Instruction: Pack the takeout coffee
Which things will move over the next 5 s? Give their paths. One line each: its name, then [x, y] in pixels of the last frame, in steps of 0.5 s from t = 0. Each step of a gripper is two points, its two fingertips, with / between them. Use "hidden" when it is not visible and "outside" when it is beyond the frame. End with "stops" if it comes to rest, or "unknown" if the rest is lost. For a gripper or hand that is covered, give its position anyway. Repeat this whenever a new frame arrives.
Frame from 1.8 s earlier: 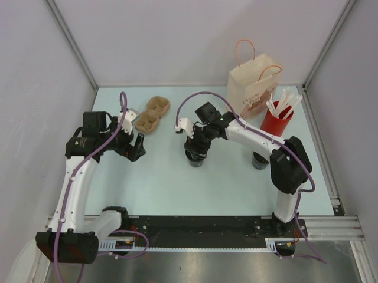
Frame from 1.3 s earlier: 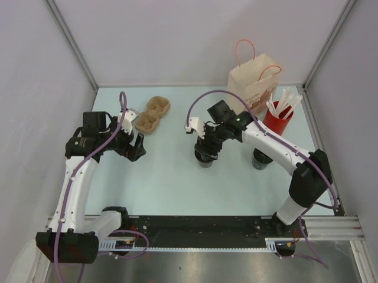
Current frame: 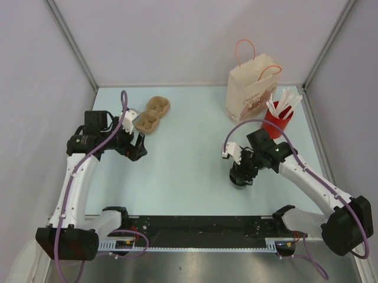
paper bag with orange handles: [252, 90] [252, 90] [252, 90] [252, 90] [252, 90] [252, 90] [252, 90] [252, 90] [247, 92] [238, 97] [217, 110]
robot's right gripper: [238, 181]/[241, 166] [239, 181]/[242, 164] [239, 180]/[243, 162] [235, 146]/[246, 127] [231, 90]/[250, 75] [229, 76]/[247, 65] [227, 85]/[242, 75] [233, 88]/[242, 83] [235, 89]/[235, 89] [224, 95]/[224, 95] [200, 108]/[200, 108]

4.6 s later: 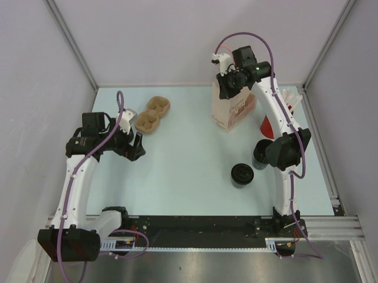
paper bag with orange handles: [235, 98] [211, 113] [191, 128] [185, 133] stops
robot's right gripper: [220, 98]/[220, 98] [194, 111]/[194, 111] [179, 131]/[179, 131] [172, 142]/[175, 134] [192, 135]/[196, 111] [240, 171]/[241, 148] [242, 175]/[246, 155] [239, 177]/[248, 160] [239, 180]/[248, 162] [241, 181]/[248, 164] [241, 183]/[247, 168]

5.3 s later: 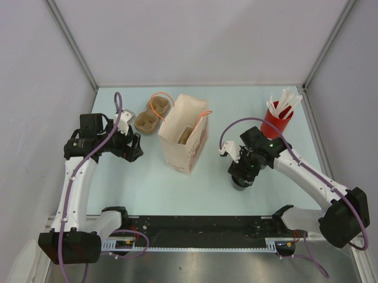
black lidded coffee cup: [242, 178] [242, 178] [242, 177] [242, 177] [242, 177] [242, 177] [242, 177] [242, 166] [242, 137] [230, 96] [204, 92]
robot's right gripper: [241, 183]/[247, 168] [242, 183]/[249, 167] [244, 182]/[251, 165] [245, 183]/[251, 167] [244, 183]/[249, 168] [243, 183]/[248, 168] [243, 183]/[248, 169] [244, 180]/[250, 165] [243, 147]/[252, 132] [238, 101]/[252, 85] [197, 100]/[208, 82]

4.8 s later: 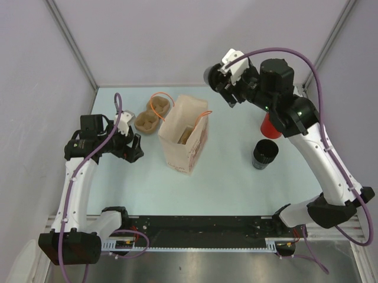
black lidded coffee cup: [218, 77] [190, 108] [177, 121] [176, 128] [176, 127] [178, 126] [180, 129] [182, 127] [185, 124] [189, 125] [187, 134]
robot's left gripper: [126, 144]/[143, 153] [127, 145]/[143, 155] [125, 144]/[142, 154] [122, 142]/[140, 152] [121, 141]/[139, 151] [110, 101]/[131, 113] [142, 93]/[153, 100] [160, 96]/[163, 99] [173, 96]/[173, 96] [184, 101]/[184, 101] [181, 102]/[181, 102]
robot's right gripper: [219, 89]/[232, 72] [188, 117]/[195, 100] [179, 129]/[185, 113] [178, 134]/[185, 119] [178, 132]/[184, 116] [180, 133]/[186, 116] [182, 135]/[188, 119] [184, 133]/[190, 117] [187, 132]/[193, 115] [193, 133]/[199, 117] [190, 140]/[196, 126]

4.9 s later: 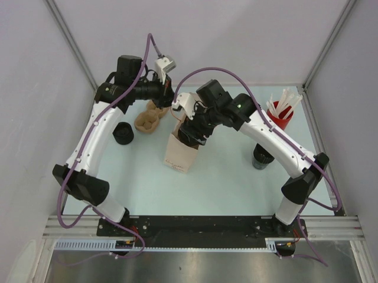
black lidded coffee cup: [188, 134] [185, 133] [181, 133] [180, 133] [179, 134] [178, 134] [179, 136] [180, 138] [180, 138] hidden hidden
paper bag with orange handles: [187, 132] [185, 132] [184, 132] [184, 132] [184, 132] [184, 132] [182, 133] [181, 133] [180, 133] [180, 135] [179, 138]
robot's left gripper: [182, 102]/[182, 102] [175, 99]/[175, 99] [172, 97]/[172, 97] [171, 98]/[171, 98] [168, 97]/[168, 97] [166, 96]/[166, 96] [166, 98]/[166, 98] [160, 96]/[160, 96] [150, 94]/[150, 94] stops
robot's right gripper: [191, 141]/[197, 126] [187, 139]/[193, 125] [183, 140]/[188, 126] [182, 142]/[188, 129] [181, 142]/[187, 130] [180, 142]/[186, 130] [181, 143]/[187, 132] [182, 148]/[189, 137] [183, 150]/[189, 138] [185, 155]/[190, 143] [185, 161]/[189, 150]

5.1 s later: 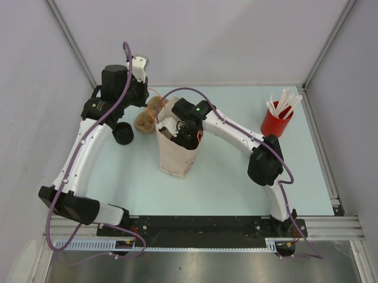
robot's left gripper: [148, 93]/[148, 93] [150, 94]/[150, 94] [151, 97]/[151, 97] [150, 96]/[150, 96] [149, 97]/[151, 97] [150, 97]/[150, 97] [150, 97]/[150, 97] [152, 99]/[152, 99] stops
robot's right gripper: [185, 162]/[190, 150] [186, 162]/[191, 151] [187, 163]/[191, 152] [187, 164]/[191, 152] [186, 164]/[191, 152] [184, 163]/[189, 148] [182, 153]/[188, 136] [183, 125]/[192, 106] [202, 120]/[210, 96] [202, 129]/[206, 108] [197, 122]/[198, 117]

